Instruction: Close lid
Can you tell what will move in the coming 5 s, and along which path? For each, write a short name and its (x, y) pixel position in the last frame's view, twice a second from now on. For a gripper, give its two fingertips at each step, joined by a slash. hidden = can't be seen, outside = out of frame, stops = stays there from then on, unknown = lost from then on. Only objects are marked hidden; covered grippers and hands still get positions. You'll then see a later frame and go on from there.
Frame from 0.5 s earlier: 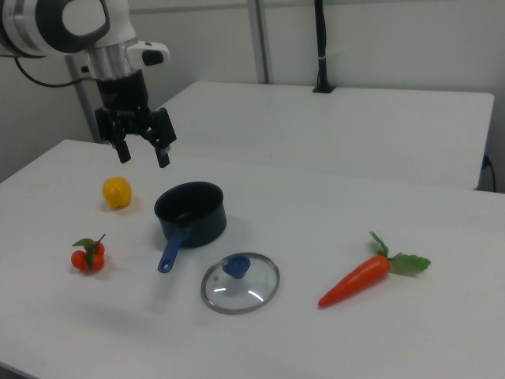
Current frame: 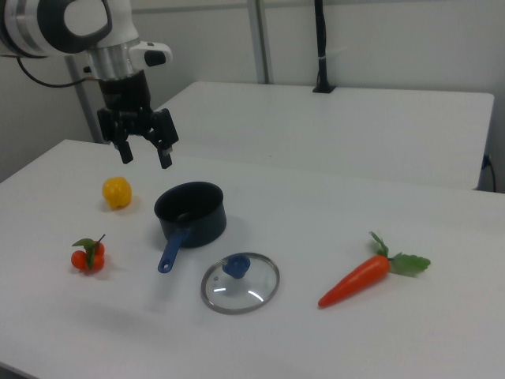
glass lid with blue knob: (240, 282) (240, 282) (240, 282) (240, 282) (241, 282) (242, 282) (236, 267) (218, 223) (200, 179) (192, 183) (187, 191)
gripper: (167, 167)/(131, 163) (218, 188)/(182, 183) (243, 237)/(207, 231) (255, 261)/(220, 254) (256, 269)/(222, 263) (252, 271)/(226, 266) (251, 269)/(230, 263) (253, 219)/(232, 213) (209, 165)/(188, 162) (191, 173)/(171, 171) (192, 181)/(172, 180)

